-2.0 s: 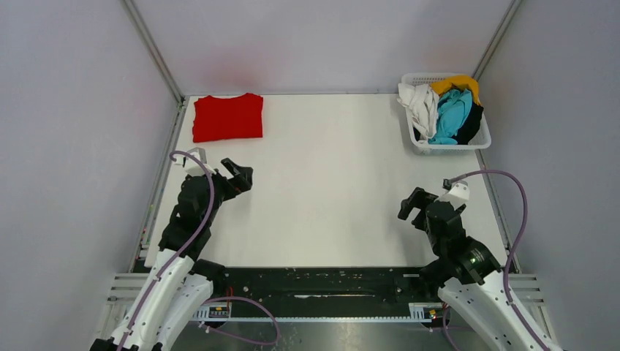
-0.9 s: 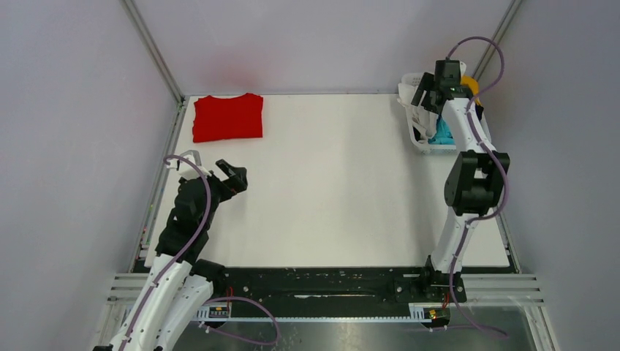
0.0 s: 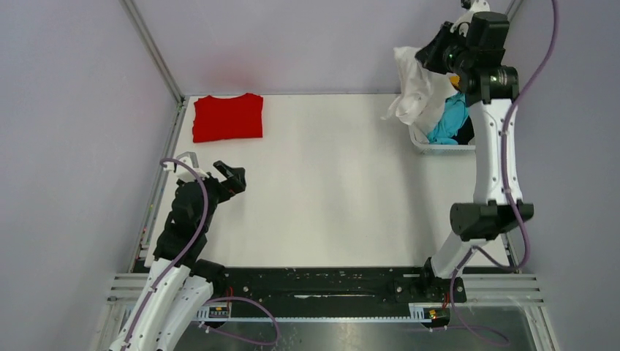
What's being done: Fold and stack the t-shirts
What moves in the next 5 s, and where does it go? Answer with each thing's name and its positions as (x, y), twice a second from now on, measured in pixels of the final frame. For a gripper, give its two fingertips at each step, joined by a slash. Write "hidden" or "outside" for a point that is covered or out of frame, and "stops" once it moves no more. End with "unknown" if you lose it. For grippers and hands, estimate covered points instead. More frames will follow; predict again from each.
white t-shirt: (418, 91) (324, 131) (334, 202) (334, 204) (334, 204) (331, 208) (324, 206) (318, 186) (328, 175) (310, 189) (310, 210)
robot's left gripper: (217, 178)/(242, 168) (218, 181)/(243, 170) (240, 193)/(262, 180) (270, 207)/(289, 201) (286, 201)/(287, 201) (280, 192)/(281, 192) (268, 183)/(269, 183) (249, 147)/(250, 146) (192, 124)/(192, 125) (197, 88)/(197, 88) (225, 142)/(250, 133)
robot's right gripper: (417, 54)/(417, 54) (349, 84)/(349, 84) (383, 190)/(410, 196) (346, 205)/(372, 203) (322, 202)/(349, 200) (349, 203)/(357, 203) (373, 209)/(376, 209) (409, 170)/(412, 170) (460, 153)/(462, 151) (422, 125)/(425, 123) (344, 142)/(367, 130)

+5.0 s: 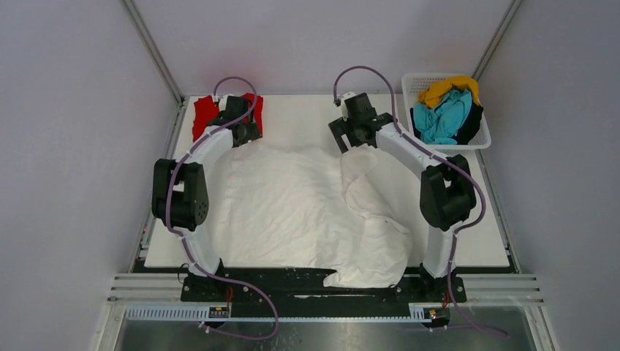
white t-shirt: (310, 211) (310, 211) (310, 211) (309, 209) (309, 206) (310, 203) (314, 190) (315, 177) stops
robot's left gripper: (226, 145)/(251, 136) (250, 170)/(273, 159) (251, 186)/(273, 173) (242, 186)/(264, 173) (241, 186)/(263, 173) (258, 194)/(280, 182) (271, 165)/(293, 153) (256, 168)/(279, 155) (216, 230)/(234, 207) (218, 222)/(223, 212) (222, 216)/(222, 215)
robot's right gripper: (344, 145)/(367, 133) (332, 177)/(358, 172) (349, 184)/(356, 183) (387, 148)/(391, 148) (373, 151)/(400, 146) (348, 203)/(373, 204) (347, 170)/(370, 177) (358, 159)/(383, 164) (365, 188)/(389, 194) (365, 186)/(389, 192) (358, 203)/(383, 206)

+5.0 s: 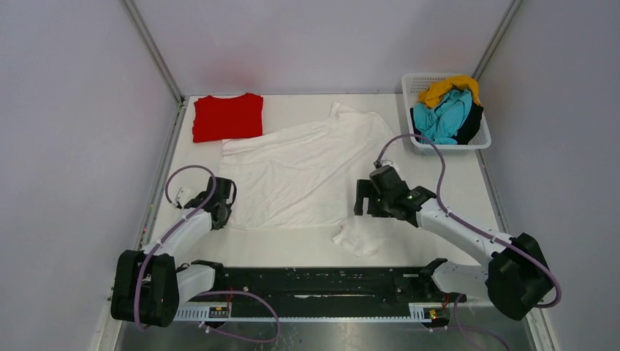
white t-shirt: (315, 176) (315, 176) (316, 194) (316, 199) (312, 188) (314, 182) stops
robot's left gripper: (222, 216)/(222, 216) (221, 216)/(221, 215) (214, 221)/(214, 220) (211, 227)/(212, 226) (217, 211)/(217, 210) (221, 185)/(223, 182) (218, 187)/(233, 165) (232, 192)/(249, 172) (231, 193)/(249, 174) (233, 182)/(249, 163) (233, 158)/(248, 138)
robot's right gripper: (355, 209)/(380, 211) (355, 253)/(372, 250) (375, 278)/(375, 278) (377, 269)/(377, 269) (378, 228)/(378, 228) (374, 197)/(376, 197) (356, 189)/(381, 194) (336, 197)/(360, 200) (330, 159)/(354, 161) (350, 194)/(374, 196) (354, 195)/(379, 198)

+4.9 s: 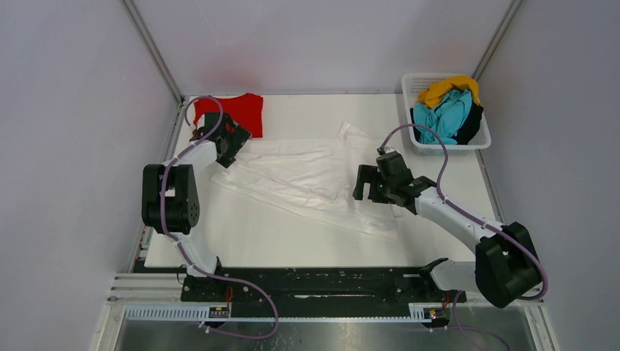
white t-shirt: (317, 179) (317, 179) (322, 178) (322, 178) (322, 178) (325, 181) (324, 205) (324, 210) stops
robot's left gripper: (234, 158)/(249, 138) (228, 181)/(243, 161) (237, 168)/(250, 147) (252, 138)/(264, 117) (240, 176)/(256, 156) (256, 167)/(271, 149) (256, 211)/(274, 193) (231, 218)/(252, 199) (221, 224)/(241, 204) (223, 217)/(241, 198) (227, 212)/(241, 196)
robot's right gripper: (354, 194)/(379, 196) (354, 199)/(379, 201) (355, 200)/(380, 202) (355, 203)/(380, 205) (350, 207)/(375, 208) (345, 206)/(370, 208) (363, 238)/(388, 243) (354, 231)/(377, 231) (341, 228)/(364, 227) stops

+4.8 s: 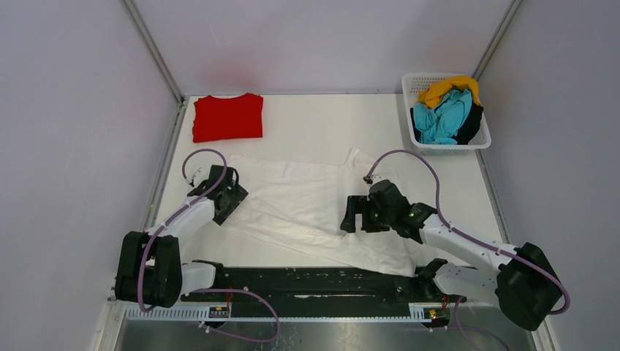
robot's left gripper: (225, 215)/(241, 197) (230, 206)/(239, 196) (234, 200)/(235, 199) (237, 185)/(237, 184) (233, 186)/(251, 166) (247, 201)/(264, 182) (228, 227)/(248, 207) (217, 160)/(237, 142) (226, 165)/(234, 160) (231, 171)/(232, 171) (233, 169)/(233, 168)
robot's right gripper: (341, 227)/(364, 225) (341, 227)/(364, 226) (341, 226)/(365, 225) (341, 222)/(365, 221) (344, 211)/(370, 212) (352, 231)/(377, 233) (360, 234)/(386, 237) (368, 197)/(395, 202) (368, 185)/(395, 189) (369, 179)/(395, 183) (362, 145)/(387, 148)

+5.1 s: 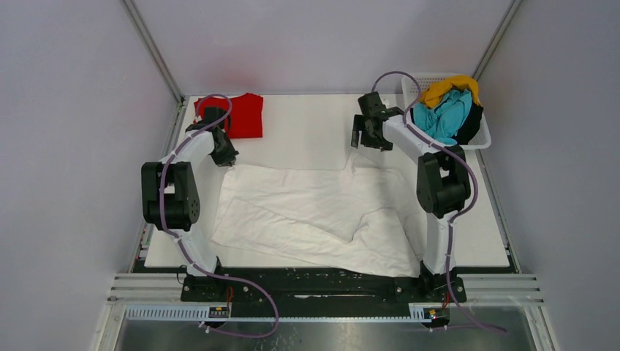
robot's left gripper: (232, 164)/(232, 164) (232, 167)/(232, 166) (230, 164)/(231, 163) (230, 159)/(230, 159) (226, 171)/(226, 171) (210, 191)/(220, 184) (228, 188)/(250, 171) (242, 195)/(263, 180) (240, 195)/(261, 180) (238, 196)/(259, 180) (238, 202)/(258, 185)
robot's right gripper: (359, 147)/(382, 149) (350, 159)/(369, 158) (356, 154)/(356, 154) (355, 160)/(355, 160) (363, 187)/(363, 187) (357, 234)/(374, 229) (355, 197)/(383, 198) (347, 193)/(373, 193) (368, 240)/(396, 240) (363, 243)/(390, 246) (352, 201)/(375, 213)

